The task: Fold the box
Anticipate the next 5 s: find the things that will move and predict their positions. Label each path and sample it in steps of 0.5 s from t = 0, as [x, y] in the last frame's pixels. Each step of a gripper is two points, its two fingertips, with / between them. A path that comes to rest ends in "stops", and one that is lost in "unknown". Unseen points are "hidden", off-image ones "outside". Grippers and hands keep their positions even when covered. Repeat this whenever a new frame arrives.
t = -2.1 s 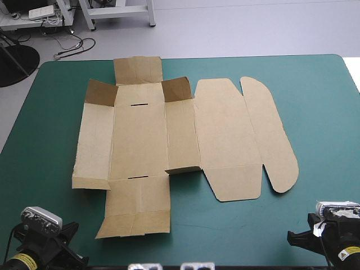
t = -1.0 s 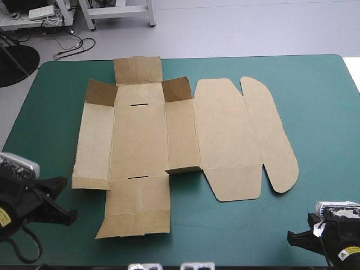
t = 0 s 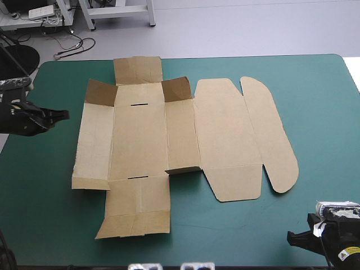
brown cardboard box: [179, 144] [179, 144] [179, 144] [179, 144] [180, 145] [183, 149] [186, 152] [183, 159] [193, 159] [202, 160] [206, 161]
left gripper: [55, 125]/[53, 125] [50, 138]/[48, 140] [68, 141]/[53, 148] [85, 143]/[66, 151] [100, 142]/[83, 147] [112, 122]/[101, 125] [125, 103]/[119, 102] [146, 89]/[144, 87] [163, 93]/[162, 90] [181, 96]/[180, 93] [186, 104]/[185, 101]
right gripper: [308, 214]/[312, 214] [308, 214]/[312, 214] [308, 214]/[312, 214] [308, 214]/[312, 214] [308, 214]/[312, 214] [308, 214]/[312, 214] [308, 214]/[312, 214] [310, 207]/[314, 206] [318, 174]/[321, 173] [325, 141]/[329, 139] [315, 78]/[318, 76]

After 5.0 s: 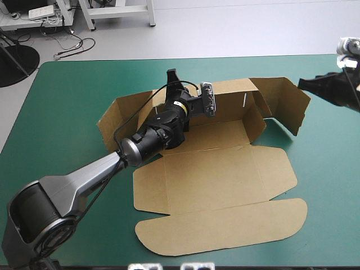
left gripper: [186, 104]/[185, 101] [186, 105]/[185, 101] [186, 105]/[185, 101] [188, 105]/[187, 101] [188, 105]/[187, 101] [188, 105]/[187, 101] [188, 105]/[187, 101] [191, 107]/[190, 96] [194, 110]/[193, 89] [197, 112]/[197, 82] [200, 103]/[196, 72]
right gripper: [316, 78]/[318, 76] [281, 66]/[283, 64] [271, 74]/[273, 71] [274, 94]/[275, 92] [263, 113]/[264, 111] [261, 121]/[262, 118] [256, 122]/[262, 119] [254, 118]/[260, 115] [251, 113]/[258, 110] [249, 108]/[255, 106] [246, 112]/[251, 110]

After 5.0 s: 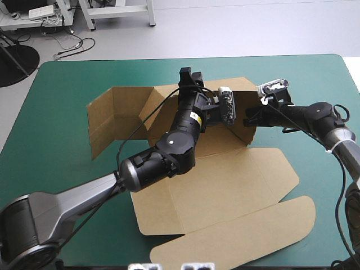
brown cardboard box: [206, 168] [208, 174] [214, 184] [192, 187] [191, 184] [189, 182] [188, 180] [199, 168] [205, 155] [202, 141] [199, 127]
left gripper: [201, 104]/[199, 73] [183, 88]/[169, 60] [116, 71]/[93, 49] [52, 96]/[33, 82] [51, 98]/[34, 85] [50, 101]/[35, 88] [49, 104]/[36, 92] [43, 101]/[37, 96] [50, 94]/[48, 93] [75, 80]/[74, 81] [100, 66]/[99, 69]
right gripper: [246, 112]/[251, 110] [245, 115]/[251, 113] [256, 127]/[261, 126] [241, 135]/[247, 134] [237, 132]/[244, 131] [233, 129]/[241, 127] [230, 125]/[239, 124] [241, 110]/[249, 109] [251, 95]/[258, 93] [259, 80]/[266, 79] [267, 66]/[273, 64]

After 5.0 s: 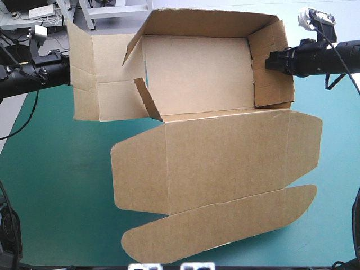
brown cardboard box: [199, 127] [201, 119] [198, 115] [190, 112] [182, 110] [168, 125] [166, 147] [187, 181] [181, 184] stops
left gripper: [100, 66]/[99, 69] [121, 67]/[120, 69] [128, 68]/[128, 70] [128, 69]/[127, 72] [127, 70]/[127, 74] [117, 79]/[112, 85] [117, 85]/[106, 85] [143, 116]/[138, 115] [144, 120]/[140, 119] [150, 129]/[137, 125] [155, 130]/[127, 123]
right gripper: [267, 66]/[273, 64] [261, 60]/[268, 59] [252, 58]/[260, 57] [242, 57]/[249, 56] [232, 56]/[239, 56] [213, 65]/[220, 64] [220, 88]/[226, 88] [233, 122]/[239, 122] [228, 127]/[233, 127] [221, 133]/[237, 130] [223, 125]/[246, 122]

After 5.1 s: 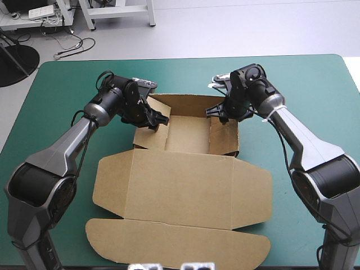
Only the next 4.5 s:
brown cardboard box: [181, 186] [181, 186] [181, 186] [196, 183] [235, 174] [266, 172] [290, 175] [312, 177] stops
left gripper: [156, 130]/[124, 121] [138, 92]/[107, 85] [112, 83]/[83, 74] [87, 124]/[68, 113] [68, 187]/[60, 182] [59, 215]/[55, 213] [56, 215]/[52, 213] [54, 216]/[51, 214] [73, 224]/[69, 222] [73, 224]/[70, 222]
right gripper: [223, 123]/[247, 120] [231, 93]/[258, 91] [237, 104]/[262, 102] [244, 128]/[264, 126] [283, 122]/[293, 121] [313, 126]/[318, 126] [336, 137]/[340, 137] [354, 152]/[357, 152] [314, 209]/[318, 207] [313, 212]/[317, 211]

